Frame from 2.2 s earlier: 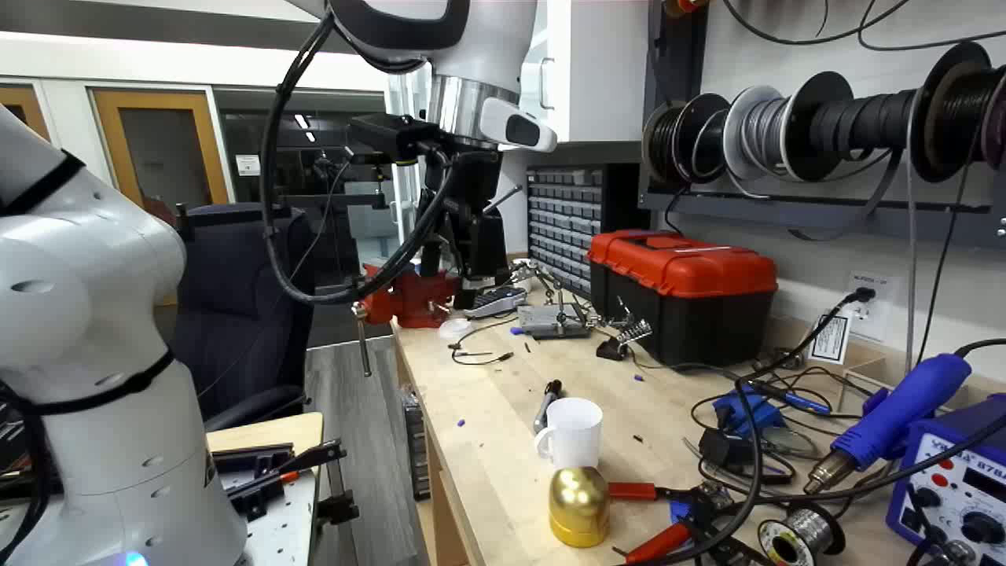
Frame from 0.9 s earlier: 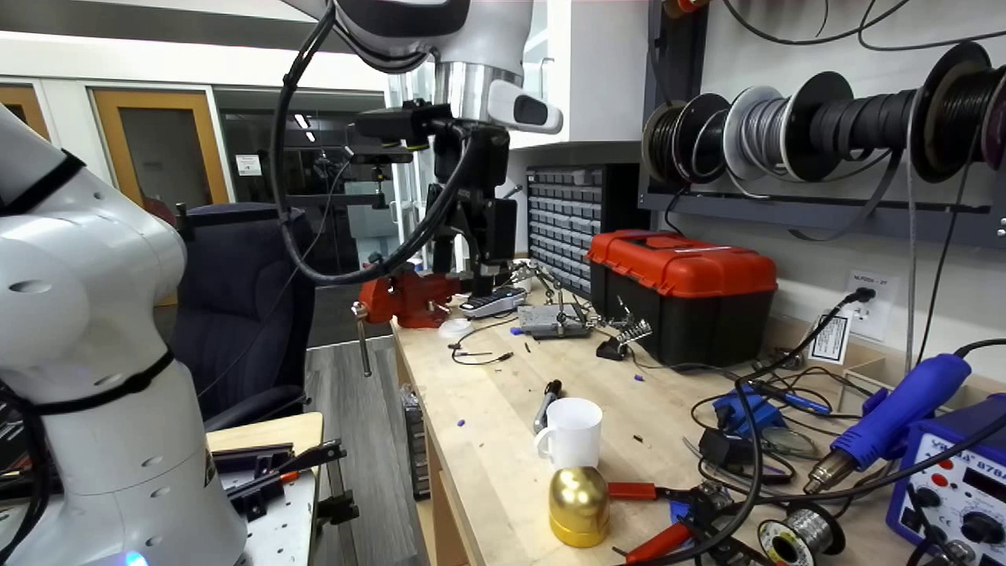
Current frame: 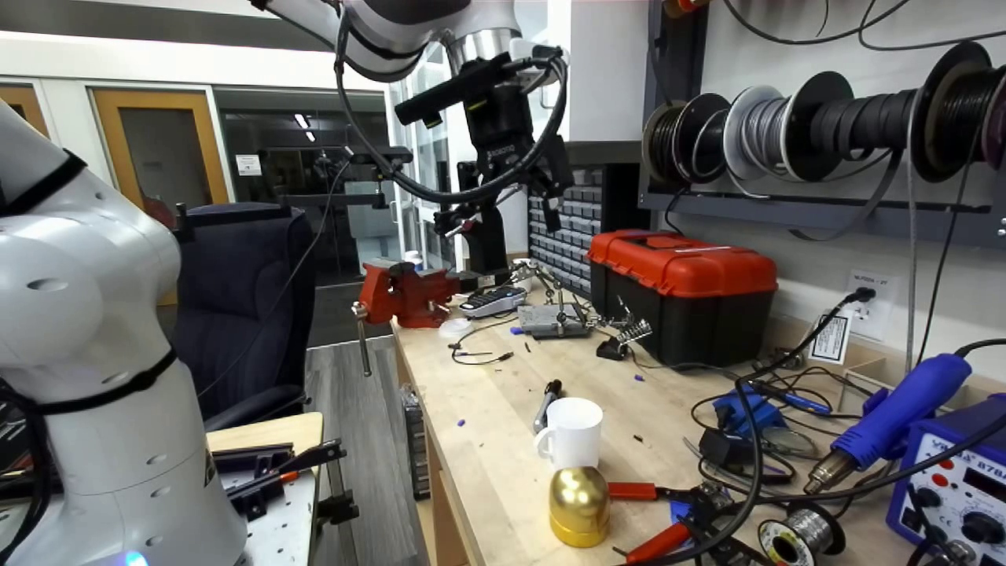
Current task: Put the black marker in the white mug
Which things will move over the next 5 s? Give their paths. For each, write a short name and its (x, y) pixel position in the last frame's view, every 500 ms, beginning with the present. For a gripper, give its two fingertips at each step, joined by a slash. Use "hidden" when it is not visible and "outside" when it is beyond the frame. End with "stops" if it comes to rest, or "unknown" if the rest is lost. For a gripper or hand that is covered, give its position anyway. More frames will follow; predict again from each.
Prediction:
gripper: (553, 231)/(497, 240) (561, 262)/(502, 268) (566, 285)/(507, 289) (567, 288)/(509, 292) (570, 277)/(513, 284) (568, 281)/(512, 287) (556, 302)/(504, 303) (549, 318)/(499, 315) (558, 341)/(508, 335) (575, 350)/(524, 344) (578, 364)/(528, 358)

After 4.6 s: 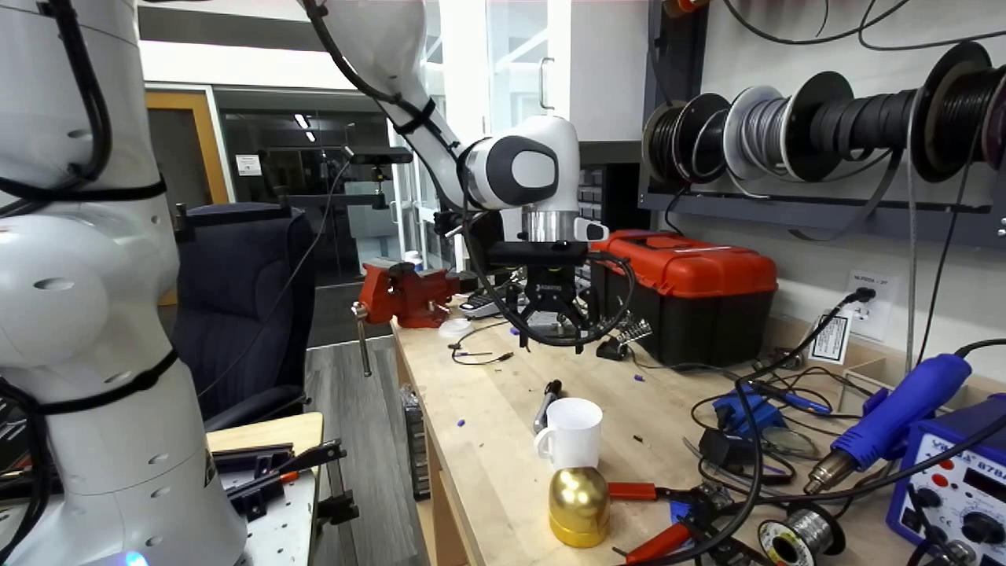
black marker: (547, 406) (547, 406) (547, 406) (547, 406) (547, 406) (547, 405) (549, 404) (556, 388) (564, 354) (569, 333) (569, 343)
gripper: (577, 351)/(526, 346) (578, 367)/(528, 361) (575, 371)/(527, 366) (572, 380)/(525, 373) (571, 396)/(525, 387) (564, 403)/(535, 397) (559, 402)/(549, 399) (566, 389)/(556, 388) (577, 354)/(566, 352) (587, 328)/(576, 326) (595, 325)/(584, 323)

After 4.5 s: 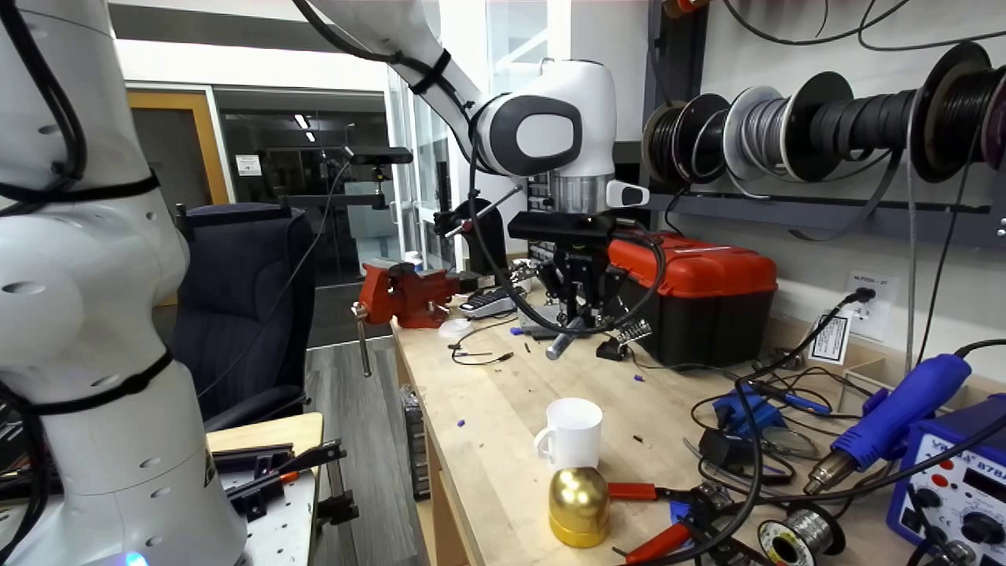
black marker: (569, 332) (569, 344) (569, 356) (569, 369) (563, 376) (569, 365) (577, 352) (583, 340) (581, 346) (576, 355) (578, 364)
gripper: (587, 328)/(576, 325) (596, 326)/(584, 323) (600, 338)/(588, 336) (592, 360)/(581, 356) (585, 366)/(575, 362) (593, 350)/(583, 346) (601, 338)/(590, 335) (610, 320)/(599, 318) (604, 317)/(593, 315) (599, 334)/(589, 331) (602, 344)/(591, 341)

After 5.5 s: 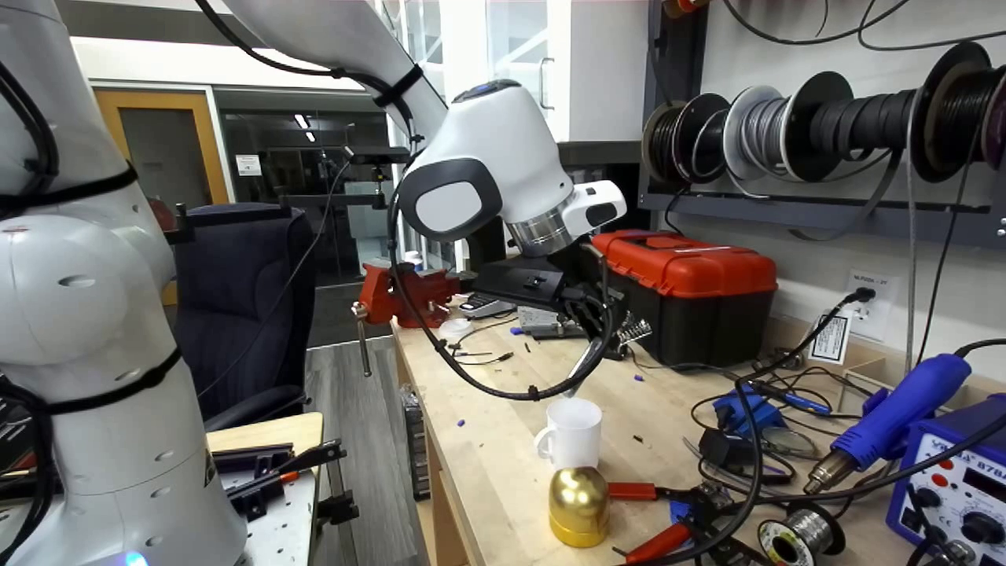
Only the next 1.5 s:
black marker: (585, 366) (583, 375) (586, 385) (589, 394)
gripper: (610, 345)/(599, 342) (609, 356)/(598, 353) (613, 365)/(586, 355) (619, 370)/(572, 351)

